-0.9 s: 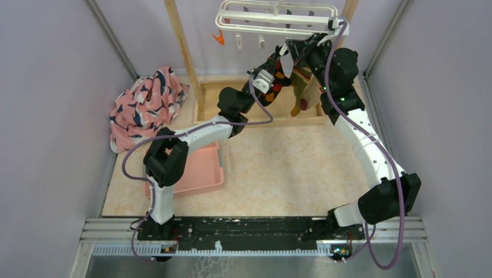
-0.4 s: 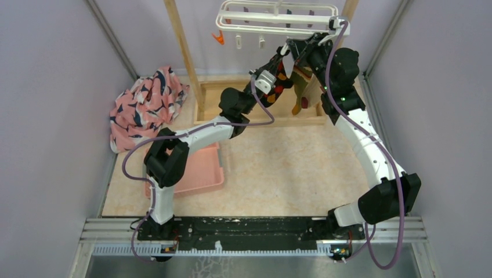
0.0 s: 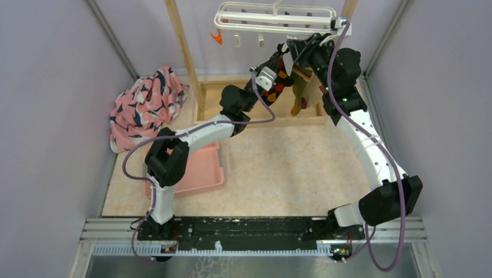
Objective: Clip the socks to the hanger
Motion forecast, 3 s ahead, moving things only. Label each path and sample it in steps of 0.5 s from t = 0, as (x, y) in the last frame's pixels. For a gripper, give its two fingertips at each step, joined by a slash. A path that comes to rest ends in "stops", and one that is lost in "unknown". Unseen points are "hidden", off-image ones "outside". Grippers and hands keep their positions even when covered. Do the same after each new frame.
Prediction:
black red and yellow argyle sock: (278, 79) (276, 78) (272, 75) (270, 75) (266, 73) stops
olive green striped sock: (300, 84) (294, 81) (290, 81) (290, 82) (286, 81) stops
beige and maroon striped sock: (312, 86) (308, 83) (303, 86) (305, 87) (302, 87) stops
robot's left gripper: (283, 52)/(283, 52) (279, 48)/(289, 56) (267, 50)/(289, 65) (244, 87)/(266, 97) (218, 111)/(241, 114) (211, 137)/(232, 135) (204, 148)/(224, 143)
robot's right gripper: (290, 41)/(294, 41) (287, 53)/(297, 54) (289, 62)/(300, 62) (294, 81)/(311, 81) (285, 121)/(301, 122) (283, 142)/(298, 142) (284, 150)/(298, 151)

